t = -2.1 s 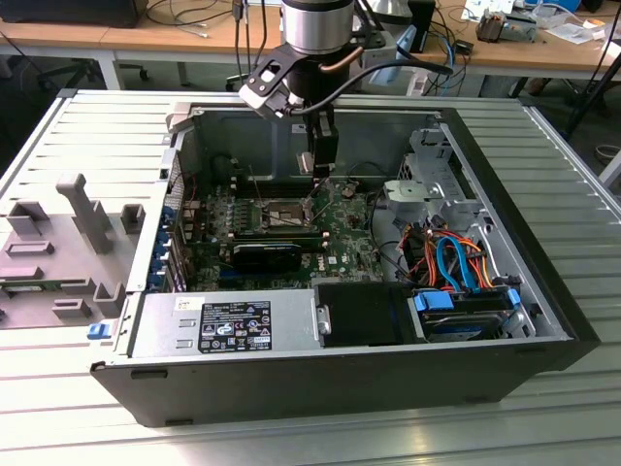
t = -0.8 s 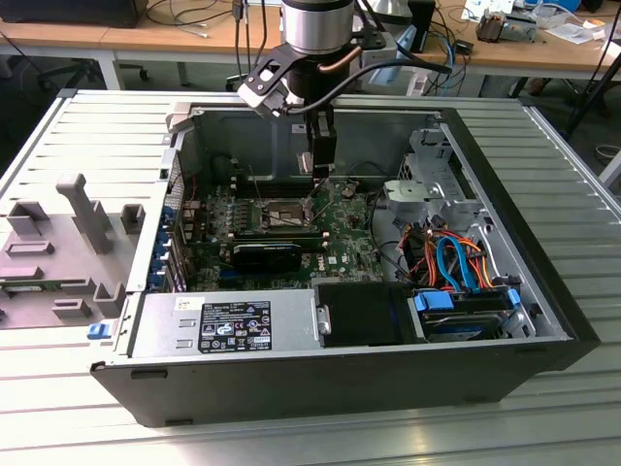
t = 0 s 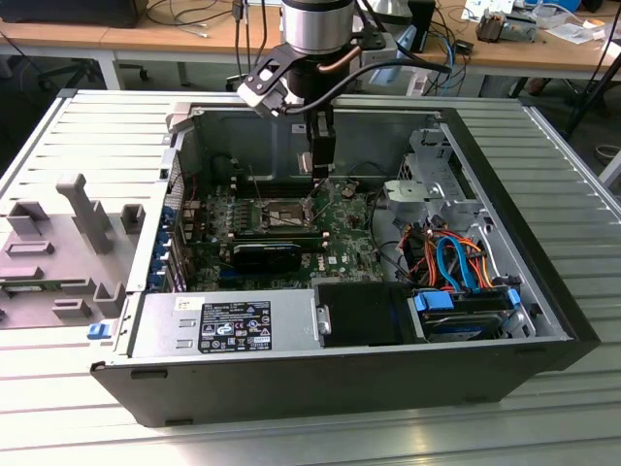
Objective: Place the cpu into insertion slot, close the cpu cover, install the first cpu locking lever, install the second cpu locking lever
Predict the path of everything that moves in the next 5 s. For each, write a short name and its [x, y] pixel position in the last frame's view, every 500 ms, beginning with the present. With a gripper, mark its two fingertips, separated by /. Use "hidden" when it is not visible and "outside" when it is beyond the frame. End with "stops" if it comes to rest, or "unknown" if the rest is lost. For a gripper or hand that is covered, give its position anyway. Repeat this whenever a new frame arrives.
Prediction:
silver CPU chip: [311, 164] [311, 164] [311, 164] [311, 165] [311, 166] [311, 169] [310, 176] [310, 179] [309, 181] stops
gripper: [320, 177]/[317, 156] [320, 177]/[317, 157] [320, 177]/[317, 157] [319, 177]/[318, 157] [319, 179]/[317, 159] [318, 184]/[317, 164] [318, 188]/[316, 168] [317, 193]/[316, 173] stops

